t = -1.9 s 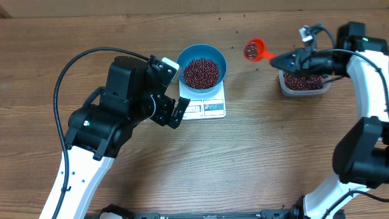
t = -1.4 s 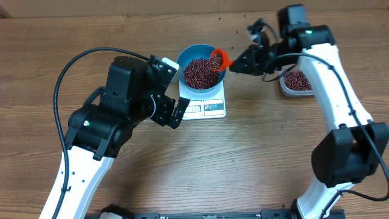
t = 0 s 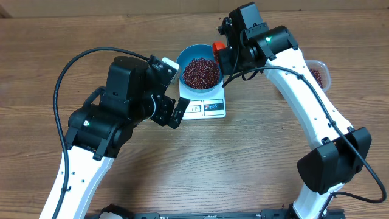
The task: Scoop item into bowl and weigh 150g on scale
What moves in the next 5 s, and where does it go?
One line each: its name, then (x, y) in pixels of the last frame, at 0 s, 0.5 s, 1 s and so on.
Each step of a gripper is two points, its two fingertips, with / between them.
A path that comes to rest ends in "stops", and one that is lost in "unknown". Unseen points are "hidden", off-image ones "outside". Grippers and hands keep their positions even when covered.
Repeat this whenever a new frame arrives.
orange scoop with blue handle: (221, 52) (219, 46) (219, 46) (219, 46) (219, 47) (217, 48) (211, 52) (227, 41) (304, 48) hidden hidden
robot's right gripper: (225, 63)/(225, 63) (224, 59)/(224, 59) (224, 59)/(224, 59) (224, 60)/(224, 60) (224, 60)/(224, 60) (222, 61)/(222, 61) (219, 60)/(219, 60) (244, 51)/(244, 51) (314, 60)/(314, 60) (309, 74)/(309, 74) (312, 72)/(313, 72)

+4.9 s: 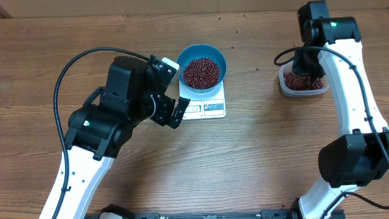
orange scoop with blue handle: hidden (297, 78) (296, 82) (295, 86) stops
robot's left gripper: (157, 84)/(188, 102) (157, 84)/(188, 102) (157, 84)/(188, 102) (157, 84)/(188, 102) (157, 84)/(188, 102) (157, 84)/(188, 102) (157, 84)/(188, 102) (157, 84)/(188, 101) (157, 84)/(188, 102) (156, 88)/(187, 105) (134, 91)/(168, 105)
robot's right gripper: (313, 72)/(313, 72) (302, 76)/(305, 78) (286, 86)/(306, 105) (296, 80)/(321, 98) (299, 85)/(326, 102) (303, 88)/(337, 92) (285, 113)/(315, 111) (282, 119)/(310, 120) stops

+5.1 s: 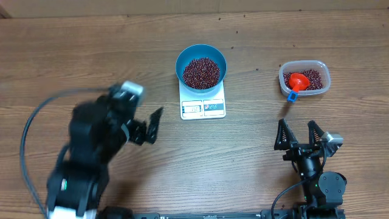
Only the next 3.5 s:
robot's left gripper: (125, 98)/(159, 110) (112, 118)/(146, 127) (107, 122)/(141, 126) (107, 127)/(140, 130) stops

